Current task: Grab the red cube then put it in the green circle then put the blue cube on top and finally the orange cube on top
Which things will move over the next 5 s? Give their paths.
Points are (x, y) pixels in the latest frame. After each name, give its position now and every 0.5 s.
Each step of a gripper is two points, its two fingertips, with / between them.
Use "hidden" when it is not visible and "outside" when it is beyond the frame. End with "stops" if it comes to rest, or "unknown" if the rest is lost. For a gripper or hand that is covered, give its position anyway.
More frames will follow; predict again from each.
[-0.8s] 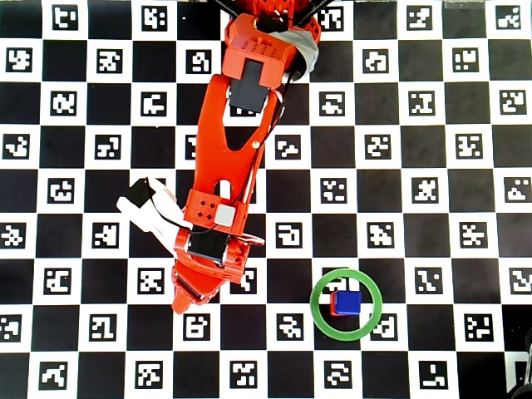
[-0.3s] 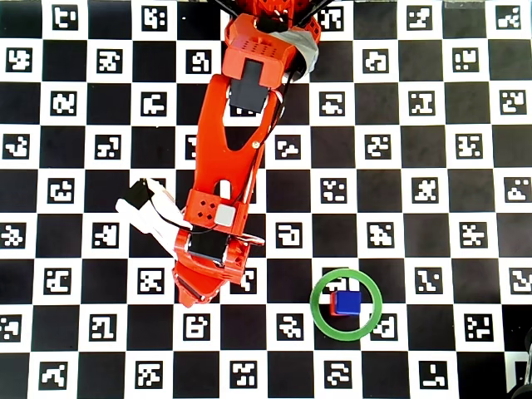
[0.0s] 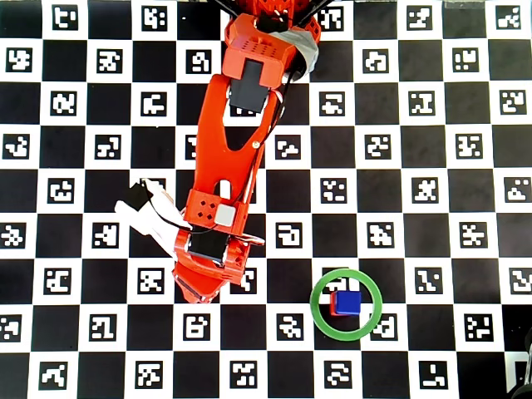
red robot gripper: (199, 288)/(210, 268) (199, 286)/(210, 267) (202, 282)/(212, 262) (207, 276)/(216, 255) (255, 280)/(260, 258) (308, 284)/(310, 261) (354, 291)/(353, 267) (356, 304)/(353, 280) (356, 308)/(353, 284) (355, 311)/(352, 286) (353, 317)/(350, 288)

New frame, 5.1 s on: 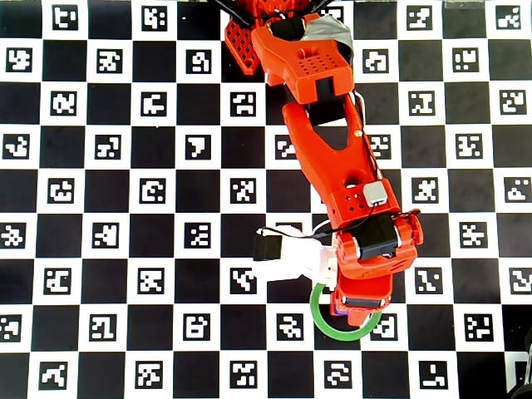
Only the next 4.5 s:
red robot gripper: (352, 318)/(350, 288) (355, 342)/(350, 288) (357, 344)/(351, 282) (363, 336)/(354, 268) (333, 301)/(328, 231) (307, 208)/(303, 178) (285, 167)/(279, 158) (273, 149)/(262, 148) (269, 144)/(259, 144) (270, 142)/(259, 141)

